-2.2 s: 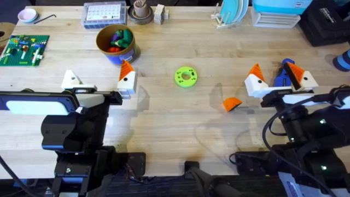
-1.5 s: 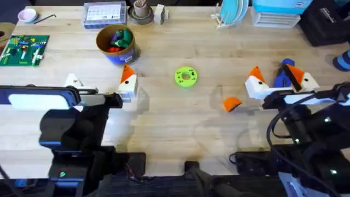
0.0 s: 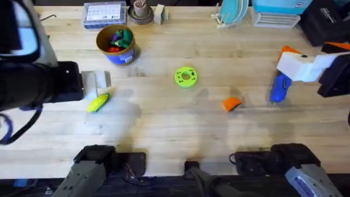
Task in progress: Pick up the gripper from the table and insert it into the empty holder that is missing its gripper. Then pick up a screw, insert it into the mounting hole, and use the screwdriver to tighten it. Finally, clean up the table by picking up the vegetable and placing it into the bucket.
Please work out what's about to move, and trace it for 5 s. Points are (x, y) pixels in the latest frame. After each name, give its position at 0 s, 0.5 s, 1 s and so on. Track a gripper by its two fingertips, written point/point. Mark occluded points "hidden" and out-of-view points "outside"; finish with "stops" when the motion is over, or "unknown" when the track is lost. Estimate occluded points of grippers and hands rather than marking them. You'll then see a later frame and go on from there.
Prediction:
left gripper: (55, 81)/(106, 83) (65, 93)/(109, 99) (82, 99)/(94, 100) (47, 68)/(89, 70) (0, 33)/(64, 24) (2, 26)/(100, 16) (17, 4)/(117, 5) (48, 8)/(131, 10) (84, 35)/(150, 42) (110, 56)/(163, 68) (122, 70)/(168, 84)
right gripper: (285, 46)/(324, 43) (284, 47)/(325, 42) (284, 49)/(326, 40) (284, 50)/(326, 40) (282, 55)/(322, 47) (273, 77)/(310, 70) (268, 100)/(302, 93) stops

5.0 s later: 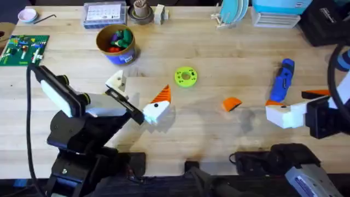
left gripper: (122, 70)/(168, 84) (145, 77)/(186, 108) (153, 81)/(190, 120) stops
right gripper: (268, 100)/(302, 93) (268, 100)/(302, 93) (268, 100)/(302, 93) (268, 100)/(302, 93) (265, 97)/(298, 91) (261, 93)/(293, 88) (243, 98)/(274, 88) (226, 103)/(255, 89) (225, 105)/(250, 90) (225, 108)/(245, 96) (229, 105)/(238, 100)

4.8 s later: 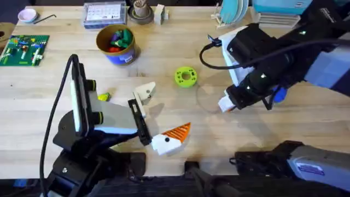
orange gripper finger: (232, 104) (231, 92) (215, 75) (185, 79) (177, 87) (169, 94) (164, 99) (164, 99) (160, 100) (155, 102) (160, 94)
right gripper: (227, 107)/(242, 99) (230, 93)/(236, 90) (216, 76)/(220, 73) (186, 78)/(188, 75) (178, 85)/(180, 84) (171, 91)/(173, 93) (166, 95)/(168, 98) (165, 95)/(167, 98) (162, 96)/(164, 99) (157, 97)/(161, 100) (161, 88)/(165, 92)

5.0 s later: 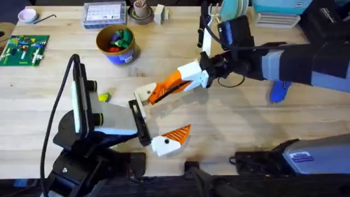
orange gripper finger: (160, 94) (154, 91) (151, 89) (150, 89) (153, 91) (157, 93) (161, 96) stops
left gripper: (156, 83)/(191, 124) (151, 80)/(189, 117) (148, 79)/(186, 113) (147, 78)/(186, 112) (155, 83)/(188, 116) (166, 89)/(190, 122) (176, 95)/(192, 128) stops
right gripper: (161, 88)/(165, 92) (154, 85)/(159, 91) (150, 82)/(155, 90) (150, 82)/(155, 90) (156, 75)/(161, 83) (163, 67)/(169, 74) (170, 60)/(177, 65) (183, 57)/(189, 61) (190, 71)/(195, 68) (189, 82)/(196, 73) (188, 82)/(196, 73)

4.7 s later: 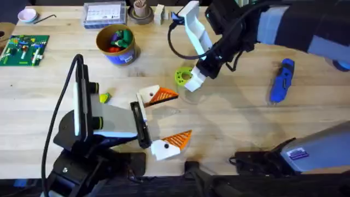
small black screw: hidden hidden hidden hidden hidden hidden hidden hidden (171, 60) (156, 79) hidden
right gripper: (189, 82)/(196, 73) (188, 81)/(195, 72) (188, 81)/(194, 73) (188, 80)/(193, 75) (189, 79)/(192, 76) (189, 79)/(191, 77) (192, 73)/(194, 71) (188, 59)/(190, 57) (169, 57)/(172, 55) (153, 79)/(156, 77) (151, 86)/(154, 84)

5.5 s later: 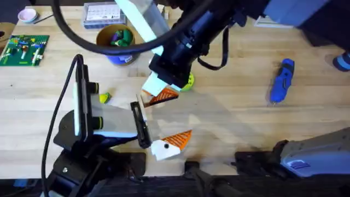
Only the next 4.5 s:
orange gripper finger: (161, 96) (161, 97) (161, 97) (162, 97) (162, 97) (162, 97) (162, 97) (164, 101) (168, 113) (167, 109)
small black screw: hidden hidden hidden hidden hidden hidden (153, 93) (154, 98) (156, 112) (155, 109)
left gripper: (178, 96)/(192, 130) (178, 96)/(192, 130) (179, 96)/(192, 130) (179, 97)/(192, 131) (179, 97)/(192, 131) (179, 97)/(192, 131) (179, 96)/(192, 131) (181, 101)/(190, 126) (185, 112)/(185, 114) (183, 107)/(184, 109)
right gripper: (149, 93)/(152, 91) (150, 94)/(153, 91) (151, 94)/(153, 92) (151, 96)/(155, 91) (149, 101)/(163, 83) (153, 92)/(173, 70) (166, 79)/(187, 56) (175, 76)/(195, 54) (176, 77)/(196, 55) (224, 50)/(254, 42)

